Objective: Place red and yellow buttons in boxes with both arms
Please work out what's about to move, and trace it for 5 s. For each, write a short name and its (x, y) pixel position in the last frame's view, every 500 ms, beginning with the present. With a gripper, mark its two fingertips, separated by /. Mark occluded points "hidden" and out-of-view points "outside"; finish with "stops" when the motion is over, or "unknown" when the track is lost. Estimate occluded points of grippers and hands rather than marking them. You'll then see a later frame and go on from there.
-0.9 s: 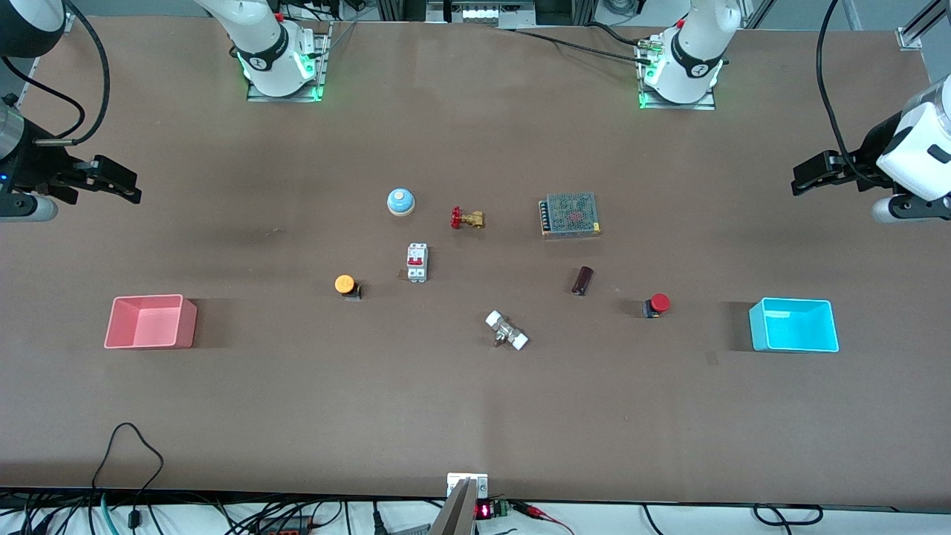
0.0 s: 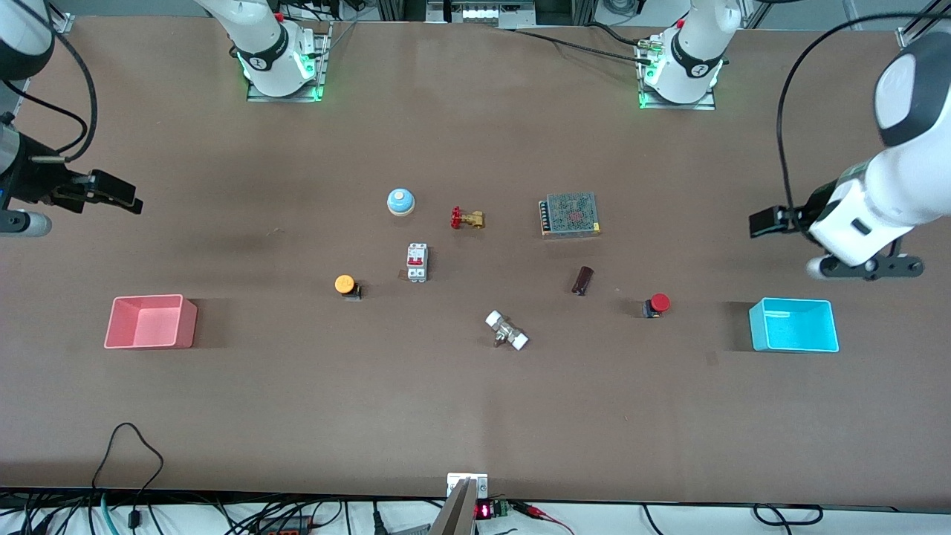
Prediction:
yellow push button: (348, 287) (348, 287) (348, 287) (348, 287) (348, 287) (348, 287) (348, 287) (345, 288) (320, 296) (294, 304) (254, 310)
red push button: (655, 306) (655, 306) (655, 306) (655, 306) (655, 306) (655, 306) (658, 307) (669, 311) (712, 314) (755, 316) (787, 318)
robot's left gripper: (753, 232)/(807, 231) (715, 270)/(763, 270) (665, 297)/(708, 297) (640, 305)/(680, 303) (637, 303)/(675, 301) (642, 302)/(669, 300) (647, 302)/(665, 301) (656, 308)/(674, 307) (690, 312)/(709, 310) (740, 317)/(760, 316) (793, 313)/(813, 315)
robot's right gripper: (83, 208)/(137, 209) (118, 231)/(168, 231) (204, 262)/(251, 256) (280, 269)/(325, 266) (322, 277)/(364, 278) (324, 284)/(364, 286) (326, 283)/(365, 286) (334, 286)/(361, 288) (339, 287)/(357, 288) (327, 303)/(346, 305) (240, 310)/(261, 313)

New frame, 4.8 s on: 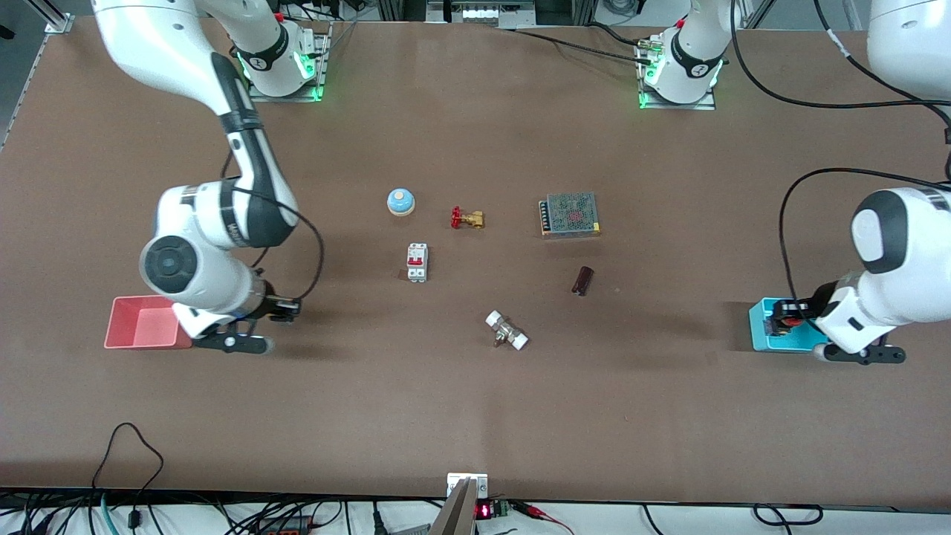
yellow push button: (278, 309) (209, 312) (145, 315) (143, 319) (144, 321) stops
red push button: (783, 318) (794, 319) (803, 320) (792, 325) stops
robot's left gripper: (775, 316)/(795, 316) (805, 311)/(825, 313) (797, 317)/(816, 319) (785, 323)/(803, 325) (780, 325)/(801, 327) (786, 333)/(827, 337) (812, 335)/(859, 341) (797, 311)/(850, 321) (799, 267)/(856, 274) (811, 213)/(872, 218) (828, 181)/(892, 185)
robot's right gripper: (271, 310)/(291, 313) (185, 314)/(205, 318) (143, 316)/(163, 317) (137, 320)/(158, 321) (137, 318)/(157, 318) (137, 323)/(157, 323) (139, 326)/(158, 326) (139, 326)/(169, 326) (114, 327)/(157, 326) (84, 294)/(133, 291) (97, 228)/(150, 226)

